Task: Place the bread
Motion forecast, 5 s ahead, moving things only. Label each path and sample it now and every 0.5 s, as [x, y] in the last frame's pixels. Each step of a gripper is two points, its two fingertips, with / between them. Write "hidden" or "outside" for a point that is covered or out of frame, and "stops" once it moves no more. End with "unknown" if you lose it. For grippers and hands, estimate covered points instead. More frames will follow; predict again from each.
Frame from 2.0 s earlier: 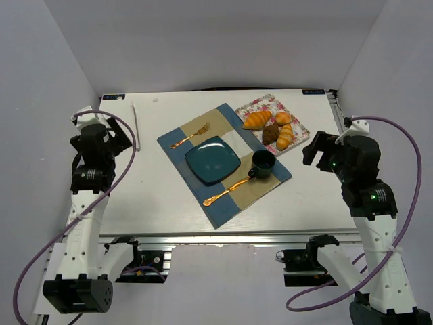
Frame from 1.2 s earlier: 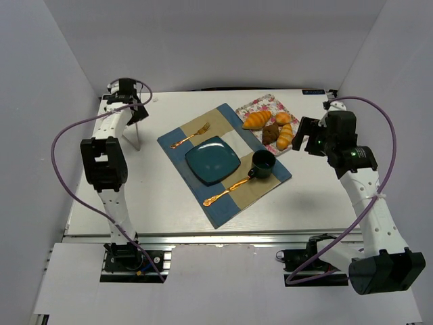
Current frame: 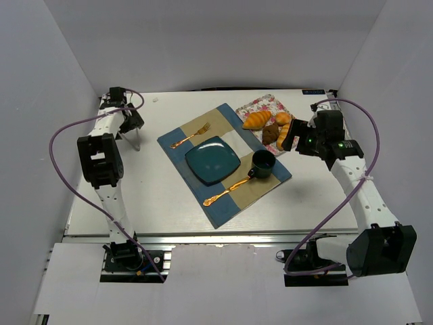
metal tongs: [128, 130] [129, 129] [126, 123] [117, 99] [208, 110] [231, 118] [240, 124] [240, 125] [227, 113] [198, 132] [193, 158]
large golden croissant: [256, 120] [256, 120] [256, 120] [256, 120] [256, 120] [256, 120] [256, 120] [256, 119] [239, 105] [216, 120] [207, 149]
robot's left gripper: [121, 138]/[138, 128] [124, 142]/[138, 134] [124, 138]/[132, 134] [116, 112]/[124, 105] [204, 115]/[214, 115] [228, 124]/[239, 127] [228, 130]/[239, 133] [230, 131]/[237, 133] [223, 112]/[229, 113] [192, 139]/[199, 140] [183, 170]/[190, 171]
robot's right gripper: [283, 144]/[304, 148] [282, 144]/[303, 148] [282, 144]/[303, 149] [280, 144]/[300, 148] [296, 134]/[319, 141] [308, 132]/[333, 140] [309, 135]/[334, 142] [308, 136]/[333, 144] [306, 137]/[331, 143] [301, 134]/[325, 141] [299, 137]/[323, 142]

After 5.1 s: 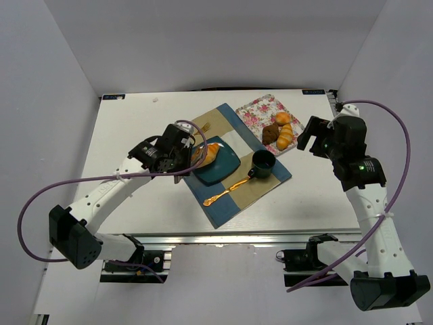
metal tongs: [192, 163] [198, 149] [227, 125] [249, 130] [254, 131] [257, 138] [250, 129] [228, 143] [217, 159] [216, 163] [215, 165]
dark brown bread: [270, 134] [270, 134] [270, 134] [270, 134] [270, 134] [269, 131] [262, 118] [240, 133] [228, 151] [227, 157] [227, 160]
robot's left gripper: [183, 171]/[190, 171] [184, 154]/[195, 155] [219, 133]/[229, 135] [238, 138]/[248, 140] [243, 139]/[253, 141] [245, 146]/[254, 148] [243, 132]/[251, 134] [212, 153]/[222, 155] [206, 168]/[215, 170] [203, 169]/[214, 171] [201, 172]/[214, 174]

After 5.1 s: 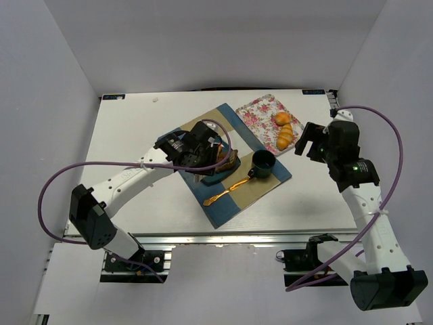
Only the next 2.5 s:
metal tongs: [215, 165] [184, 123] [142, 116] [137, 132] [131, 143] [131, 143]
robot's left gripper: [201, 171]/[213, 173] [181, 124]/[194, 122] [133, 137]/[142, 132] [132, 148]/[145, 141] [125, 147]/[142, 137] [73, 149]/[88, 128]
robot's right gripper: [297, 144]/[320, 149] [295, 145]/[318, 151] [292, 147]/[315, 152] [293, 147]/[316, 152] [294, 143]/[318, 149] [301, 152]/[325, 159]

